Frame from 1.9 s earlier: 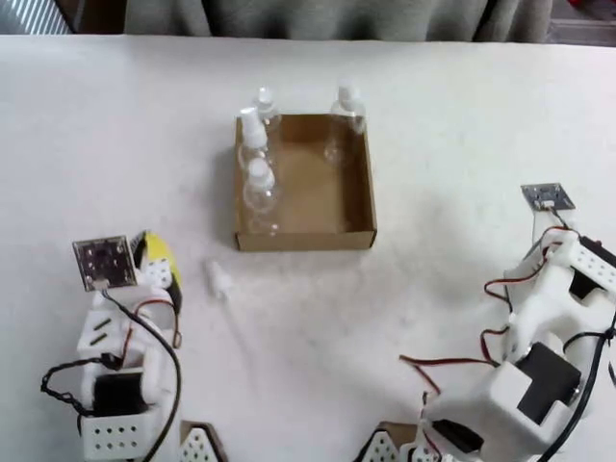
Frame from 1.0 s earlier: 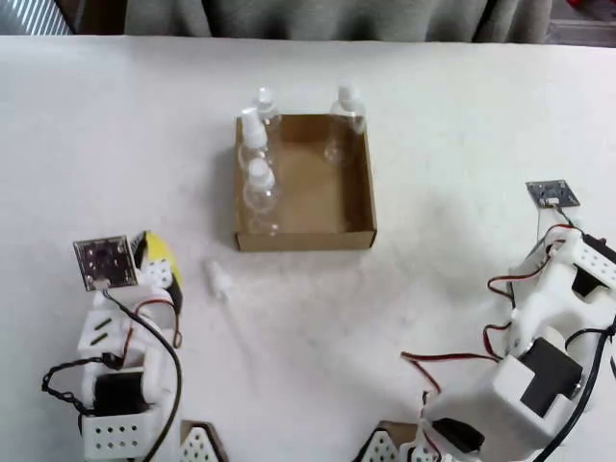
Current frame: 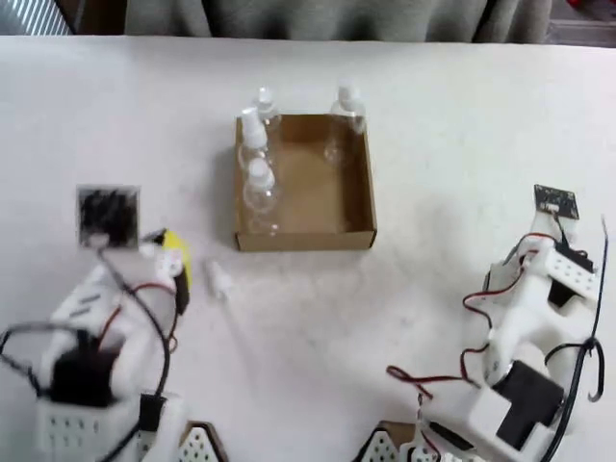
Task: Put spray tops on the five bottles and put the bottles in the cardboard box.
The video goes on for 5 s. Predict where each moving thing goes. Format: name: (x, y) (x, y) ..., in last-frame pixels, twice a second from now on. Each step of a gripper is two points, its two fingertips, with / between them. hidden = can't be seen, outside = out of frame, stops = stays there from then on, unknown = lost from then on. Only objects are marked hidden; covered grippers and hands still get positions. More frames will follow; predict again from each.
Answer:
clear plastic bottle: hidden hidden hidden hidden hidden hidden hidden hidden (496, 176) (446, 201) (407, 200)
left gripper: (162, 230)/(168, 230) (186, 254)/(215, 257) (202, 271)/(244, 276) (207, 279)/(248, 284) (212, 280)/(239, 281) (213, 280)/(236, 281) (211, 281)/(233, 282) (209, 281)/(230, 284) (209, 281)/(230, 284) (207, 273)/(228, 276) (182, 223)/(210, 221)
right gripper: (491, 275)/(527, 292) (484, 279)/(521, 293) (479, 281)/(517, 294) (479, 281)/(517, 294) (479, 281)/(517, 294) (489, 260)/(529, 270) (477, 223)/(524, 229) (466, 182)/(520, 186) (469, 158)/(525, 168) (419, 188)/(473, 191) (381, 192)/(431, 190)

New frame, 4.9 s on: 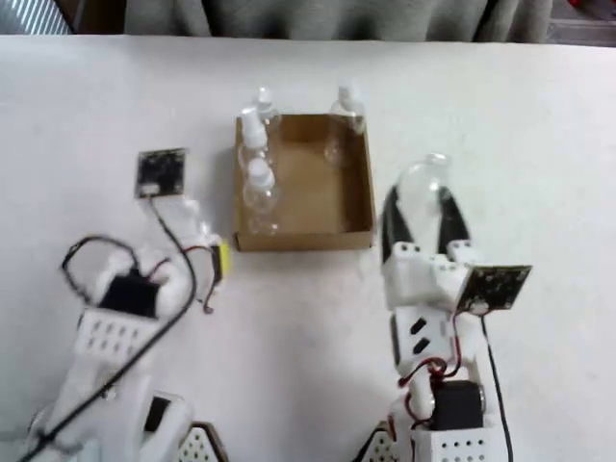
white spray top with dip tube: hidden hidden (64, 56) (166, 59) (227, 97) (241, 115) (236, 122) (234, 128) (250, 154) (265, 180) (280, 193)
clear plastic bottle: (421, 195) (353, 221) (286, 246) (276, 253) (273, 256) (273, 256) (273, 256) (273, 257) (274, 257) (274, 257) (279, 254)
left gripper: (199, 243)/(222, 243) (114, 142)/(162, 133) (29, 42)/(101, 24) (131, 32)/(195, 30) (201, 68)/(256, 69) (217, 88)/(268, 90) (210, 95)/(260, 96) (206, 103)/(257, 103) (226, 129)/(273, 132) (246, 156)/(288, 162) (254, 170)/(303, 184)
right gripper: (395, 185)/(444, 186) (327, 220)/(378, 208) (260, 255)/(312, 231) (250, 264)/(300, 237) (248, 267)/(298, 240) (248, 267)/(298, 240) (248, 267)/(298, 240) (248, 269)/(298, 242) (249, 269)/(298, 242) (249, 269)/(298, 242) (255, 267)/(304, 240)

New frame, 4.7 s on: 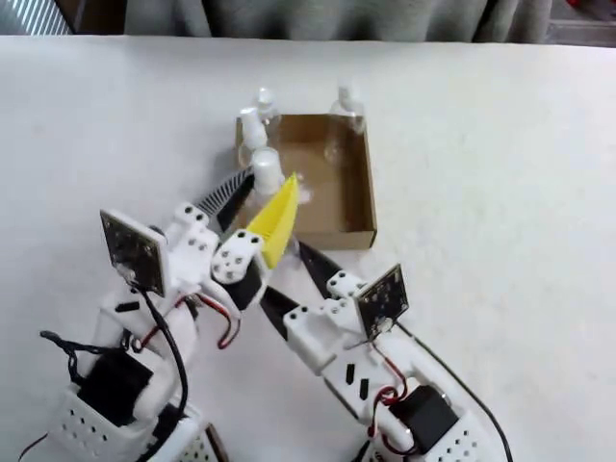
white spray top with dip tube: (271, 191) (285, 194) (298, 197) (372, 164) (364, 164) (301, 155) (239, 147) (299, 202) (345, 176) (395, 142) (391, 131)
clear plastic bottle: (274, 257) (283, 251) (292, 245) (354, 207) (332, 199) (289, 204) (245, 209) (261, 223) (297, 189) (356, 166) (359, 157)
left gripper: (254, 167)/(295, 173) (254, 173)/(308, 192) (254, 179)/(321, 210) (234, 214)/(303, 240) (198, 243)/(210, 247) (227, 257)/(238, 261) (256, 270)/(267, 274) (259, 268)/(269, 272) (263, 268)/(270, 271) (188, 228)/(195, 229) (147, 228)/(153, 228)
right gripper: (249, 269)/(298, 242) (259, 266)/(308, 239) (269, 262)/(317, 236) (328, 199)/(384, 193) (300, 200)/(377, 177) (253, 207)/(322, 176) (206, 214)/(267, 174) (236, 234)/(300, 209) (278, 191)/(348, 178) (341, 156)/(398, 150) (345, 146)/(393, 143)

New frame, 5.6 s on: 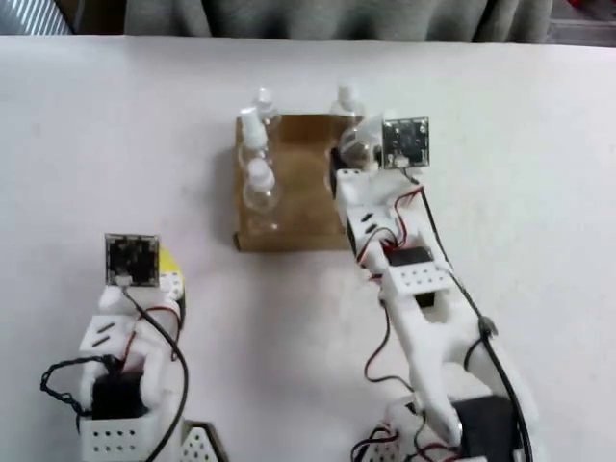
white spray top with dip tube: (375, 129) (368, 126) (361, 127) (359, 126) (360, 127) (364, 127) (366, 127) (372, 128) stops
left gripper: (147, 238)/(154, 238) (162, 249)/(168, 249) stops
right gripper: (334, 148)/(380, 146) (329, 154)/(375, 148) (327, 153)/(372, 147) (326, 151)/(371, 146) (326, 155)/(379, 148) (327, 157)/(413, 153) (329, 153)/(422, 151) (335, 143)/(428, 144) (335, 150)/(428, 150) (336, 166)/(427, 164) (346, 192)/(443, 184)

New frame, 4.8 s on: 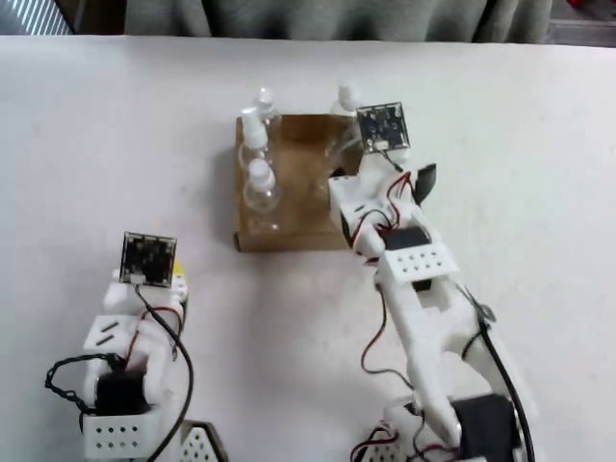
left gripper: (162, 249)/(168, 249) (162, 249)/(168, 249) (162, 249)/(168, 249) (162, 249)/(168, 249) (172, 260)/(179, 260) (172, 296)/(178, 297) (171, 318)/(178, 319) stops
right gripper: (340, 167)/(435, 164) (355, 229)/(454, 214) (381, 247)/(449, 241) (399, 257)/(416, 255) (398, 298)/(411, 297) (392, 313)/(404, 312) (389, 321)/(400, 321) stops

